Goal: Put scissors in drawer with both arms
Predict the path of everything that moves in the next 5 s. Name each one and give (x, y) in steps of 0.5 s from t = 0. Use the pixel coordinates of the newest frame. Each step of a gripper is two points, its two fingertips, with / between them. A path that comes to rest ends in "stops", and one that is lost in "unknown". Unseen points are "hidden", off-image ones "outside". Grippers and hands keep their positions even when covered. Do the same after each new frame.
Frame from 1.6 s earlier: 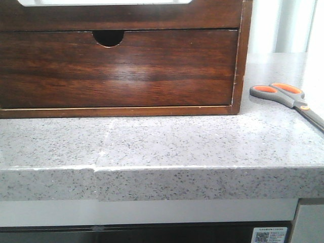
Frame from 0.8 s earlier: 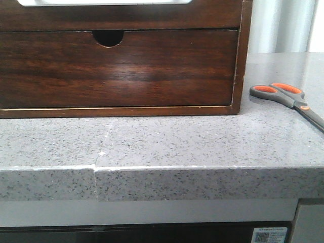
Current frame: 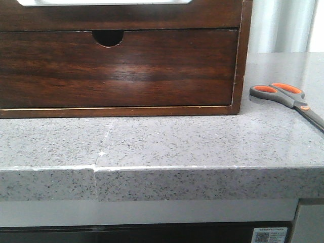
wooden drawer with window panel: (119, 14) (119, 14) (119, 14) (119, 14) (119, 14) (119, 14) (119, 14) (119, 14) (120, 14) (124, 16) (133, 20)
left gripper: outside outside outside outside outside outside outside outside (51, 5)/(47, 1) (37, 6)/(34, 1) (10, 6)/(7, 2)

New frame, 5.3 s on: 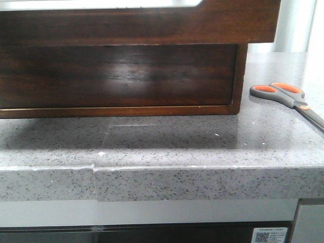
grey and orange scissors: (290, 100) (290, 100) (290, 100) (290, 100) (290, 100) (290, 100) (290, 100) (290, 100) (290, 100) (287, 99) (293, 67)
right gripper: outside outside outside outside outside outside (319, 72)/(323, 71) (297, 99)/(323, 96) (292, 112)/(318, 112) (299, 112)/(314, 111) (312, 81)/(322, 82)

